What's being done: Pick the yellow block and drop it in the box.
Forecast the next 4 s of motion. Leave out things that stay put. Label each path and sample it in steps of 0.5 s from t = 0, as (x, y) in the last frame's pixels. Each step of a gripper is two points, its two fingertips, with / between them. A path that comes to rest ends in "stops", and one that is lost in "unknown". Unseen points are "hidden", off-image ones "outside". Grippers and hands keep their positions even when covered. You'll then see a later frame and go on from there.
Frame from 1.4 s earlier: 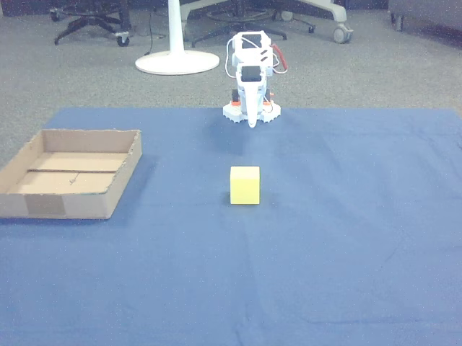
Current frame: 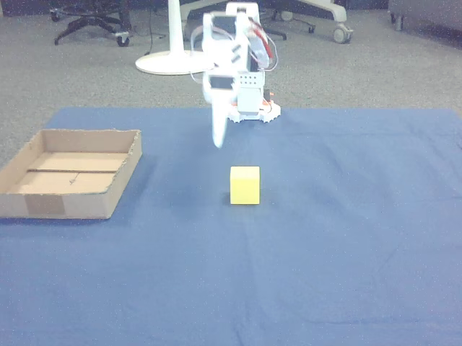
yellow block: (245, 185) (245, 185) (244, 182) (189, 62) (106, 134) (66, 166) (62, 168) stops
white robot gripper: (219, 147)/(218, 142) (250, 175)/(243, 176) (245, 187)/(240, 180) (189, 61)/(188, 58) (97, 126)/(107, 127) (103, 69)/(113, 69) (217, 35)/(219, 32) (251, 109)/(251, 106) (249, 127)/(249, 124)

